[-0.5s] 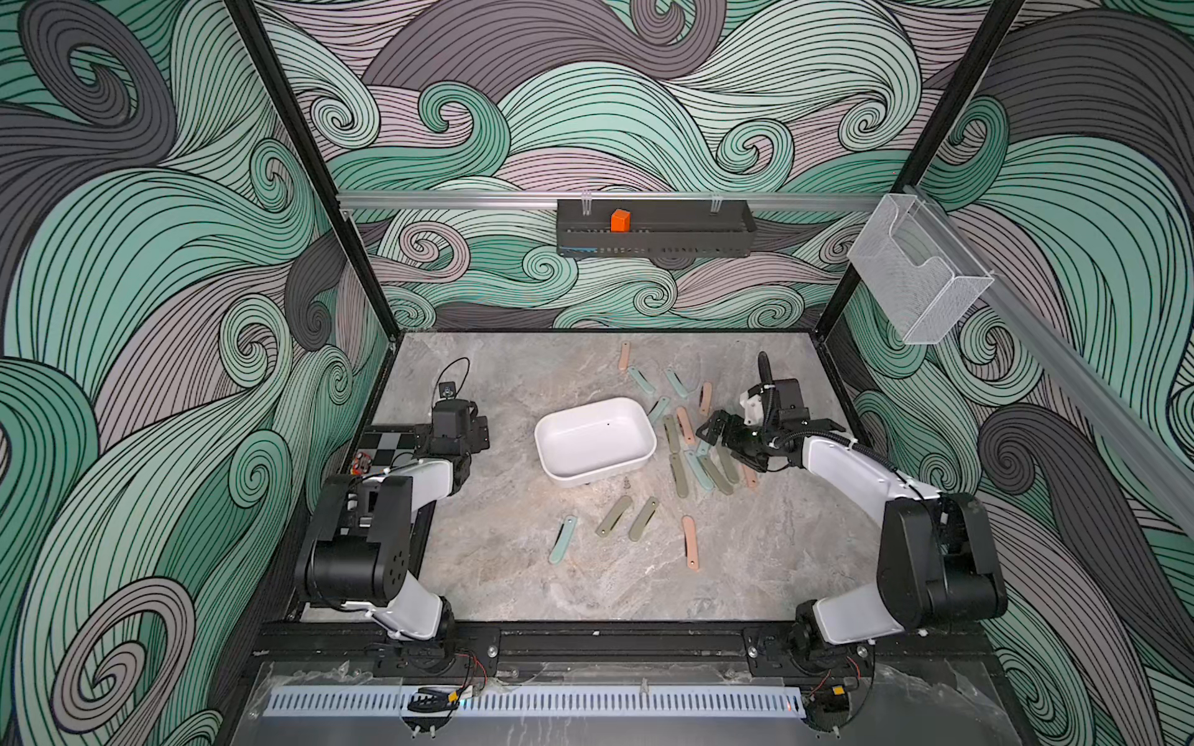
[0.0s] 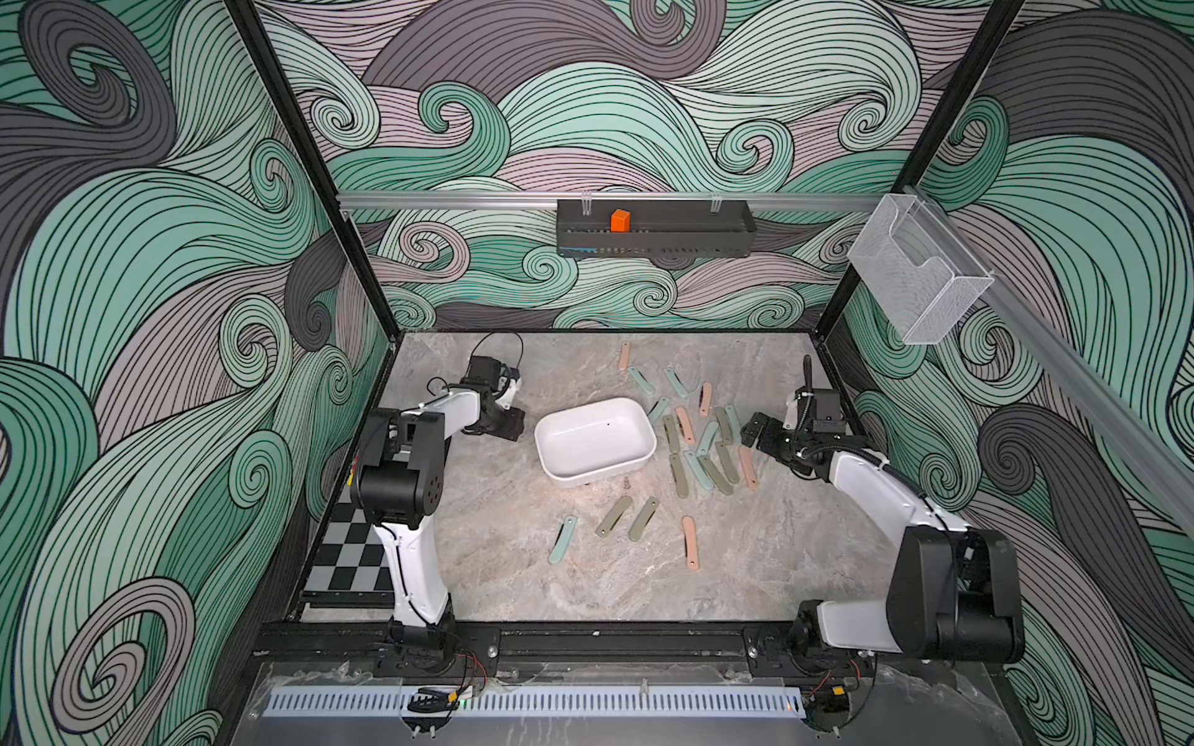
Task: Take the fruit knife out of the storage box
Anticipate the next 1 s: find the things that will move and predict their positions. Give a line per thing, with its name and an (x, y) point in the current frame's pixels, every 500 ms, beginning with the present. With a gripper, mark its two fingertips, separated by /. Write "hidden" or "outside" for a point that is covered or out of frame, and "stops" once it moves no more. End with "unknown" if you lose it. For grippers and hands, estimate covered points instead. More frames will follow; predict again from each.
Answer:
robot's left gripper: (499, 425)/(520, 430) (471, 435)/(511, 443) (453, 435)/(497, 439)

